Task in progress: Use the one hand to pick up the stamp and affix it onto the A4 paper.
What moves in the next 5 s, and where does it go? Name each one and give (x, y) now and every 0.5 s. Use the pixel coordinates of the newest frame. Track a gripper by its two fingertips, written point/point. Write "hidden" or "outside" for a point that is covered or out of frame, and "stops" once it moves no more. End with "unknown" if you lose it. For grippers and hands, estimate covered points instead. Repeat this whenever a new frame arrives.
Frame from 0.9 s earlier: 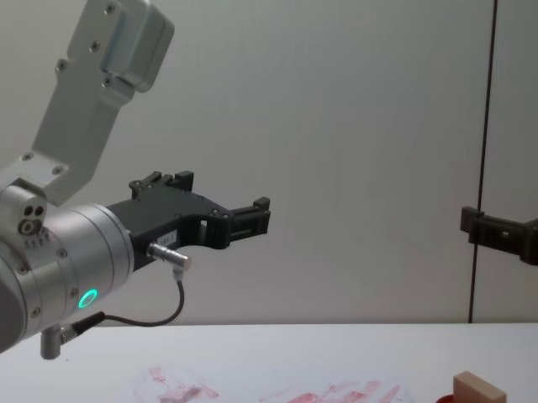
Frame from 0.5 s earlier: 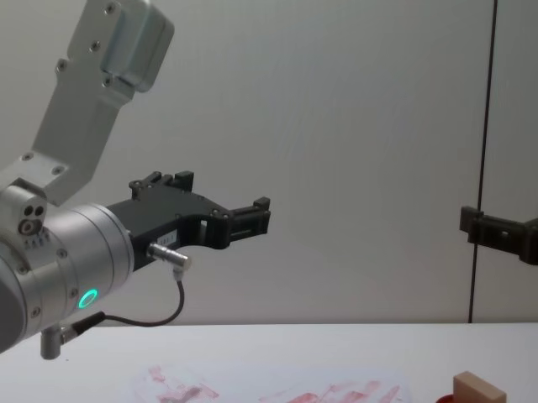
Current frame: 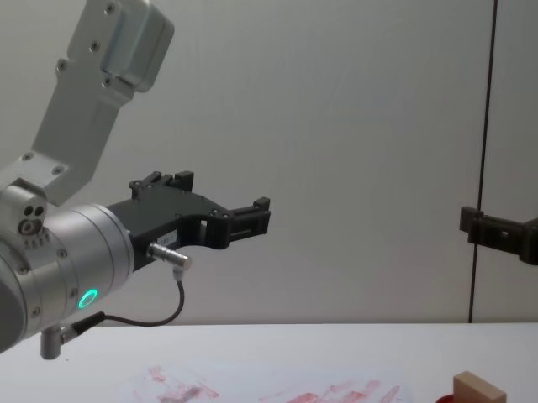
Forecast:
wooden block stamp: (479, 393) (479, 393) (479, 393) (479, 393) (479, 393) (479, 393) (479, 393) (479, 393) (479, 393) (437, 337) (381, 348)
right gripper: (467, 218)/(536, 201) (476, 226)/(536, 209) (462, 272)/(530, 251) (448, 317)/(521, 294) (444, 361)/(517, 334) (443, 384)/(515, 355) (449, 387)/(508, 363) (459, 386)/(497, 370) (465, 383)/(490, 372) (429, 322)/(451, 313) (375, 332)/(397, 323)

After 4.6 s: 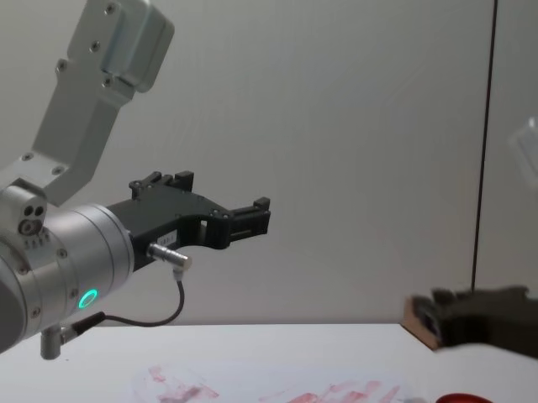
wooden block stamp: (426, 323) (370, 354) (314, 386) (292, 401) hidden (308, 328) (370, 295) (419, 319) (460, 360) (466, 373) (473, 385)
right gripper: (419, 306)/(441, 298) (364, 339)/(386, 329) (310, 372)/(330, 360) (288, 398)/(308, 387) (290, 401)/(309, 399) (301, 330)/(321, 321) (365, 276)/(386, 266) (412, 301)/(432, 291) (451, 343)/(471, 333) (452, 367)/(484, 348) (452, 390)/(497, 363)

